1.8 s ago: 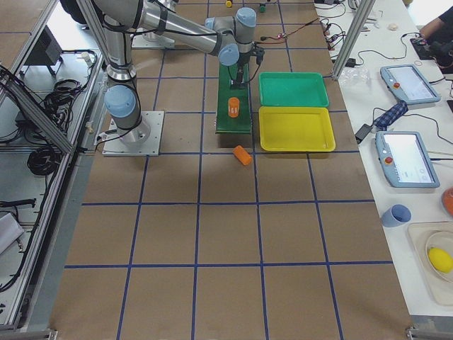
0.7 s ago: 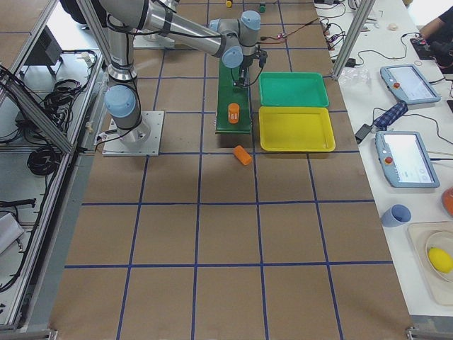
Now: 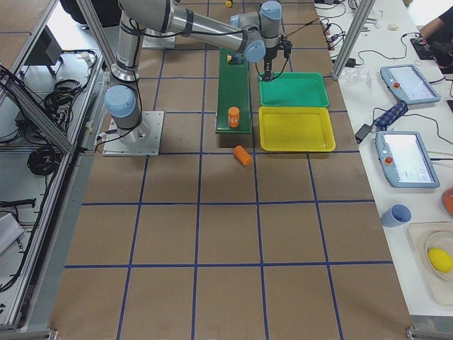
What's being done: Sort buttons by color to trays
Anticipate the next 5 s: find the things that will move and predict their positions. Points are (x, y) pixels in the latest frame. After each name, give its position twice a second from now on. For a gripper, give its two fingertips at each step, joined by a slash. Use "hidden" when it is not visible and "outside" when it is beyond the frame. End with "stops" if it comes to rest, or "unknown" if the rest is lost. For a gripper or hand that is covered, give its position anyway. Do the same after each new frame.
orange cylinder with white text: (234, 117) (234, 120) (225, 135) (217, 150) stops
green push button: (266, 77) (275, 89) (276, 93) stops
yellow push button: (235, 59) (235, 62) (235, 64) (235, 66) (235, 68) (235, 70) (235, 72) (235, 75) (235, 77) stops
robot's left gripper: outside/(272, 2) (260, 1)/(271, 3) (260, 2)/(271, 5) (259, 2)/(271, 5) (256, 6)/(268, 8) (254, 7)/(266, 9) (257, 8)/(263, 9) (256, 3)/(261, 5) (254, 6)/(257, 9) (247, 14)/(249, 17) (246, 15)/(248, 19)
robot's right gripper: (268, 77)/(267, 82) (277, 87)/(277, 92) (279, 86)/(279, 97) (276, 77)/(275, 89) (265, 74)/(263, 87) (250, 68)/(247, 80) (245, 66)/(242, 78) (240, 65)/(238, 77) (239, 65)/(237, 78) (238, 73)/(236, 84) (237, 80)/(236, 84)

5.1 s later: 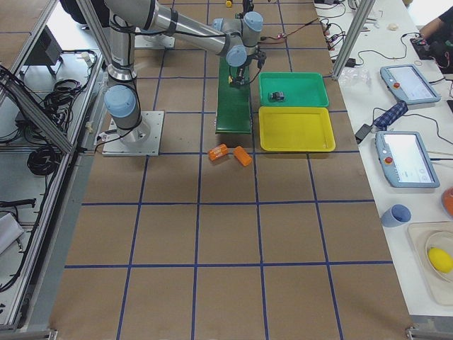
yellow push button: (236, 81) (256, 89) (269, 111) (282, 133) (285, 136) (288, 140) stops
robot's left gripper: (245, 19)/(246, 22) (242, 24)/(242, 28) (239, 29)/(239, 32) (240, 33)/(240, 37) (241, 20)/(242, 28) outside outside outside outside outside outside
robot's right gripper: (238, 81)/(237, 85) (258, 88)/(257, 93) (275, 120)/(275, 125) (284, 132)/(284, 137) (286, 128)/(286, 138) (273, 104)/(273, 119) (250, 80)/(248, 95) (236, 76)/(234, 91) (236, 80)/(234, 95) stops

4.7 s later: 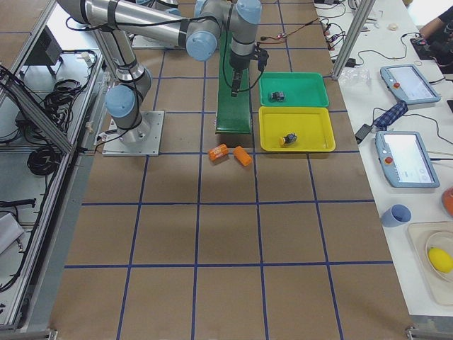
robot's left gripper: outside outside/(236, 1) (221, 1)/(234, 3) (225, 3)/(233, 4) outside outside outside (251, 8)/(253, 11) (248, 21)/(249, 24) (241, 30)/(242, 33) (239, 30)/(240, 37)
robot's right gripper: (235, 81)/(234, 96) (234, 81)/(233, 96) (233, 83)/(231, 97) (232, 80)/(231, 95) (230, 76)/(231, 90) (230, 76)/(231, 90) (234, 73)/(232, 88) (237, 70)/(235, 83) (237, 68)/(234, 81) (238, 67)/(236, 79) (239, 65)/(237, 78)

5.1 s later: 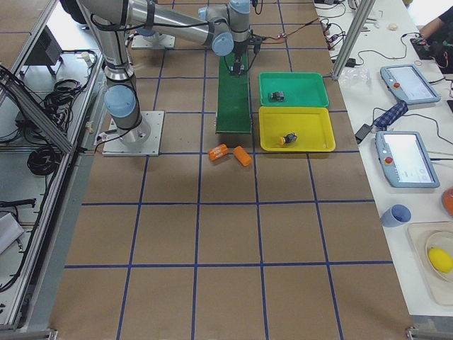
green push button: (237, 69) (237, 72) (237, 74) (239, 75) (244, 72) (253, 73) (268, 79) (282, 86) (286, 88) stops
robot's left gripper: (240, 27)/(241, 34) outside/(245, 5) outside outside outside outside outside outside outside outside outside
robot's right gripper: (239, 65)/(237, 77) (239, 65)/(236, 77) (238, 67)/(236, 79) (238, 72)/(237, 80) (241, 73)/(240, 78) (258, 66)/(257, 71) (284, 70)/(285, 75) (289, 76)/(289, 82) (288, 73)/(288, 84) (283, 69)/(283, 81) (273, 66)/(272, 77)

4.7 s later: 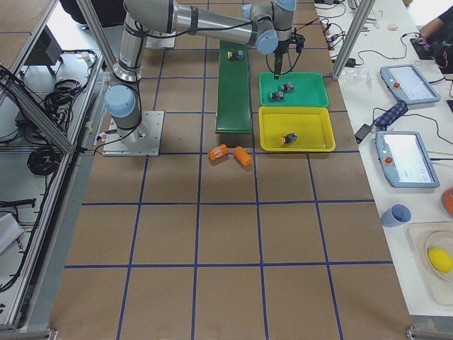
yellow push button: (235, 55) (235, 57) (235, 59) (235, 62) (235, 64) (235, 67) (235, 69) (235, 71) (238, 75) (252, 84) (266, 94)
robot's right gripper: (278, 67)/(277, 79) (269, 66)/(267, 78) (261, 62)/(258, 73) (259, 62)/(256, 73) (255, 59)/(252, 69) (251, 58)/(247, 69) (242, 60)/(239, 71) (237, 66)/(234, 76) (237, 71)/(235, 77) (249, 71)/(247, 75) (268, 91)/(267, 97)

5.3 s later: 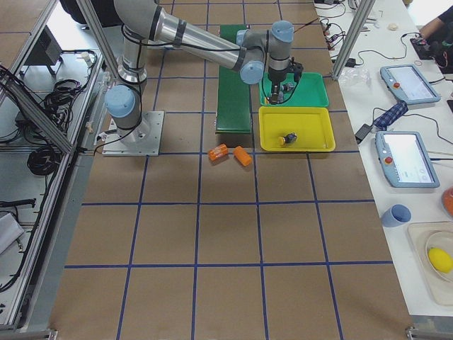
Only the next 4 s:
yellow push button: (274, 100) (278, 110) (282, 121) (285, 128) stops
robot's right gripper: (276, 100)/(276, 106) (284, 112)/(284, 117) (287, 118)/(287, 125) (279, 102)/(279, 115) (248, 66)/(245, 79) (233, 52)/(228, 65) (229, 48)/(226, 61) stops

